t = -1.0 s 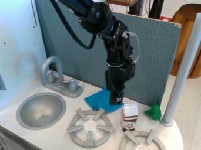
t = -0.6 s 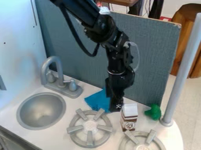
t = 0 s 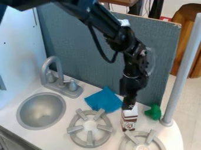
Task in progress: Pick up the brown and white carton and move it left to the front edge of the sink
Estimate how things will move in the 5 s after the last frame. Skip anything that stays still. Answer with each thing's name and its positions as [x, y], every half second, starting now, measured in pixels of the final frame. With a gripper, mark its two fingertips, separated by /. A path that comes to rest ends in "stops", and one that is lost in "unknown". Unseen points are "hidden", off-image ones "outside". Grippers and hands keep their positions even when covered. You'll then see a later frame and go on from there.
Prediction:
brown and white carton: [129, 117] [129, 117] [129, 117] [129, 116] [129, 116] [125, 109] [120, 104] [104, 108] [84, 116] [66, 117] [58, 120]
black robot gripper: [127, 109]/[125, 98] [133, 114]/[131, 103] [135, 117]/[133, 107] [136, 118]/[133, 109] [135, 117]/[133, 110] [131, 109]/[129, 103] [126, 103]/[123, 97] [110, 108]/[107, 102] [89, 116]/[87, 110] [71, 117]/[69, 111] [61, 121]/[59, 114]

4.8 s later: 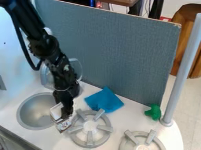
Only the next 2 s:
brown and white carton: [62, 118] [52, 124] [47, 122] [45, 121] [47, 126]
black robot gripper: [65, 118]/[63, 112] [54, 125]/[53, 118] [51, 124]/[49, 117] [49, 123]/[47, 115] [51, 126]/[48, 117]

